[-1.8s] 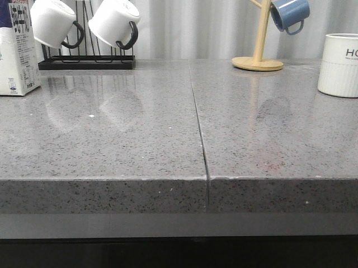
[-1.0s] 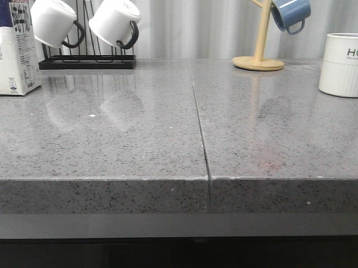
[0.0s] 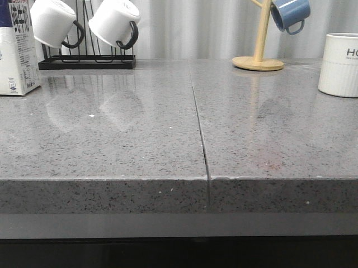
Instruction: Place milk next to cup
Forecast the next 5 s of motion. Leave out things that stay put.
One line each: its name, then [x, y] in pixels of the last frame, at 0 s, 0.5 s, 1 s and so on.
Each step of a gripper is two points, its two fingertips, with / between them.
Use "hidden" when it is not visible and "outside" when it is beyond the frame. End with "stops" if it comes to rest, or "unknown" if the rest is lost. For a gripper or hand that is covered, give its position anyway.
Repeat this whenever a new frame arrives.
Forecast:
cream HOME mug: [347, 65] [347, 65] [347, 65] [346, 65] [305, 52] [235, 42] [210, 63] [195, 75] stops
robot's right gripper: outside outside outside outside [355, 43]/[357, 43] [231, 41]/[233, 42] [223, 70]/[225, 70] [220, 72]/[231, 71] [272, 43]/[273, 43] outside outside

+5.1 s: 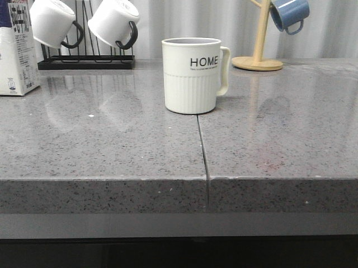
blue and white milk carton: [11, 45] [11, 45] [11, 45] [11, 45] [11, 45] [11, 45] [10, 45] [59, 27] [110, 30] [136, 50] [137, 53]
robot's left gripper: outside outside outside outside outside outside/[14, 23] outside/[13, 29] outside outside [128, 23]/[157, 20] [122, 28]/[164, 23]

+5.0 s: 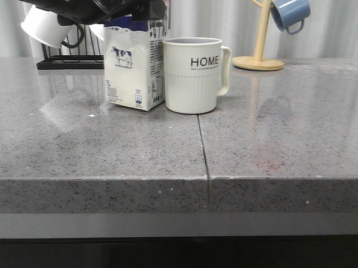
robot's left gripper: [122, 28]/[164, 23] [92, 13]/[124, 12] outside outside outside outside outside stops

